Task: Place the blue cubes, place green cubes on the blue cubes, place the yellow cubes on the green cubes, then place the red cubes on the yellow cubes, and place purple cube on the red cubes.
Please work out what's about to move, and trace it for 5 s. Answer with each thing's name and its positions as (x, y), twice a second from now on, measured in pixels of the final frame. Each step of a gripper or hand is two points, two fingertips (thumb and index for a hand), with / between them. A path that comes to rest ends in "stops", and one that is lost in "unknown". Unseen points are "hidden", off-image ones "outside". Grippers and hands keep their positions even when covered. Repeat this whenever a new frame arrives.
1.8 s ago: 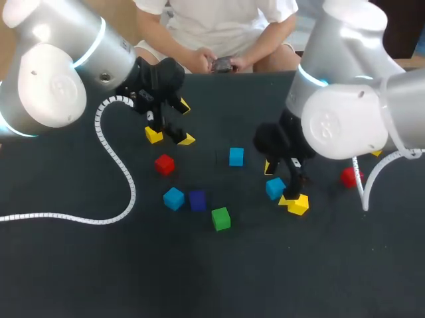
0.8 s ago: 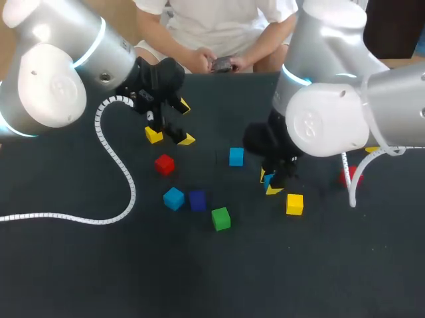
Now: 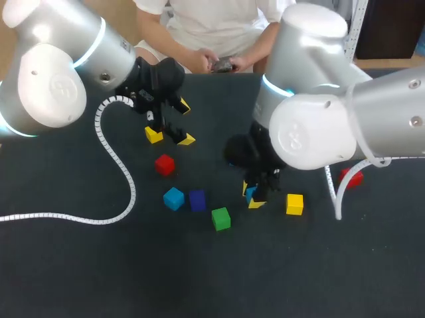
blue cube: (254, 196) (254, 198) (254, 198) (254, 198) (254, 198) (252, 195) (262, 188) (266, 175) (266, 160) (265, 162) (263, 162)
hand on the left: (218, 60)/(211, 68) (218, 60)/(211, 68) (218, 61)/(211, 70) (212, 64)/(207, 72) outside outside outside outside (188, 58)/(178, 64) outside outside
hand on the right: (230, 60)/(234, 70) (230, 60)/(234, 70) (229, 62)/(234, 71) (229, 69)/(233, 74) (234, 71)/(237, 75) outside outside outside outside outside outside
robot's right gripper: (253, 205)/(249, 195) (257, 208)/(248, 182) (267, 210)/(256, 180) (262, 208)/(252, 179) (262, 204)/(252, 179) (257, 198)/(251, 185) (262, 193)/(259, 184) (281, 174)/(279, 164) (271, 164)/(269, 155) (267, 166)/(266, 157) (268, 166)/(266, 157)

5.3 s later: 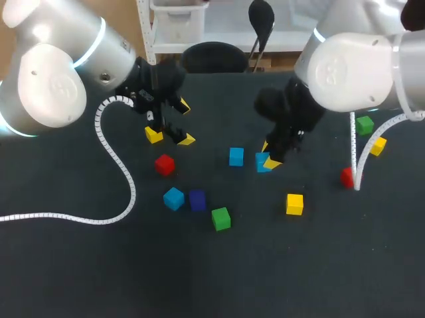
blue cube: (263, 162) (266, 166) (263, 164) (261, 160) (260, 159) (258, 159) (257, 159) (256, 157) (256, 156) stops
robot's right gripper: (267, 166)/(265, 157) (270, 171)/(268, 162) (267, 166)/(264, 157) (265, 164)/(262, 155) (262, 163)/(259, 155) (262, 165)/(260, 156) (261, 162)/(259, 154) (261, 161)/(259, 153) (259, 160)/(258, 152) stops

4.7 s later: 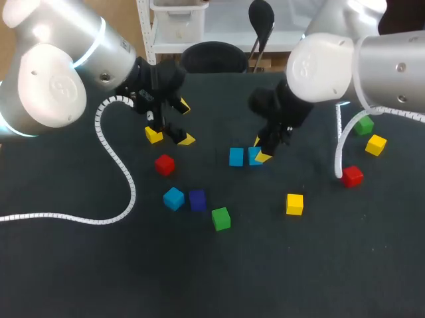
robot's right gripper: (259, 160)/(257, 152) (259, 155)/(257, 147) (259, 160)/(257, 152) (258, 160)/(256, 152) (259, 160)/(257, 152) (259, 159)/(257, 151) (259, 160)/(257, 151) (259, 160)/(257, 152) (259, 163)/(257, 151) (262, 166)/(257, 142) (280, 160)/(275, 137)

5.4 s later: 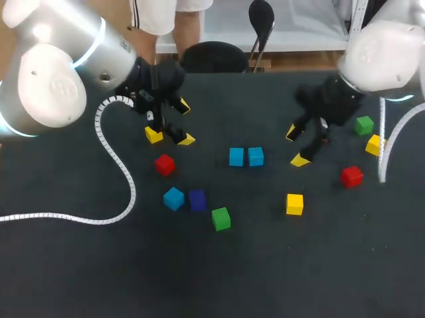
robot's left gripper: (187, 112)/(191, 141) (187, 112)/(191, 141) (187, 112)/(191, 141) (187, 112)/(191, 141) (187, 112)/(191, 141) (198, 113)/(193, 145) (187, 125)/(181, 155) (182, 135)/(176, 166) (182, 135)/(176, 166) (184, 149)/(173, 180) (182, 165)/(165, 196)
robot's right gripper: (294, 163)/(289, 140) (304, 160)/(298, 137) (309, 160)/(302, 137) (314, 164)/(301, 136) (308, 160)/(296, 134) stops

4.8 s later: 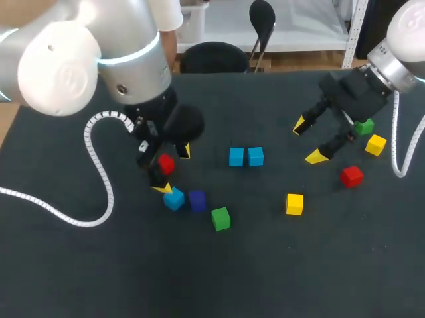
red cube: (165, 165) (165, 165) (165, 165) (165, 165) (165, 165) (164, 165) (163, 164) (161, 163) (159, 163) stops
hand on the right: outside outside outside outside outside outside outside (139, 9)/(147, 13) outside outside (154, 58)/(158, 72)
robot's left gripper: (185, 157)/(169, 188) (178, 181)/(159, 212) (178, 182)/(158, 212) (180, 177)/(161, 204) (175, 177)/(157, 205) (174, 176)/(157, 203) (174, 174)/(158, 201) (176, 173)/(161, 199) (176, 176)/(159, 202) (176, 182)/(159, 209) (176, 178)/(160, 206)

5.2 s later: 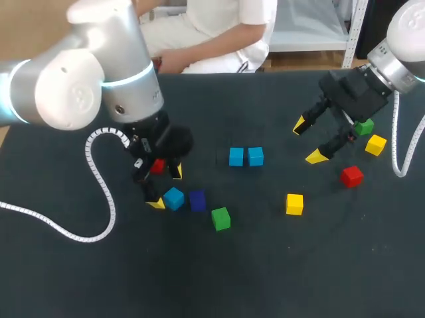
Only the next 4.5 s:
blue cube: (174, 199) (174, 199) (175, 198) (179, 197) (181, 197) (181, 197) (181, 197) (182, 195) (182, 193) (182, 190)
hand on the left: outside outside (158, 65)/(154, 72) (205, 63)/(200, 73) (234, 63)/(227, 74) (230, 66)/(222, 74) (225, 69)/(217, 75) stops
hand on the right: (154, 58)/(158, 72) (200, 60)/(209, 72) (222, 57)/(234, 71) (229, 53)/(240, 68) (231, 54)/(243, 66) (230, 57)/(242, 66) (228, 59)/(242, 66) stops
robot's left gripper: (178, 178)/(162, 205) (176, 179)/(161, 206) (176, 183)/(163, 204) (170, 192)/(169, 194) (171, 188)/(165, 201) (170, 185)/(171, 214) (169, 174)/(172, 203) (170, 177)/(175, 204) (170, 178)/(176, 205) (172, 179)/(176, 201)

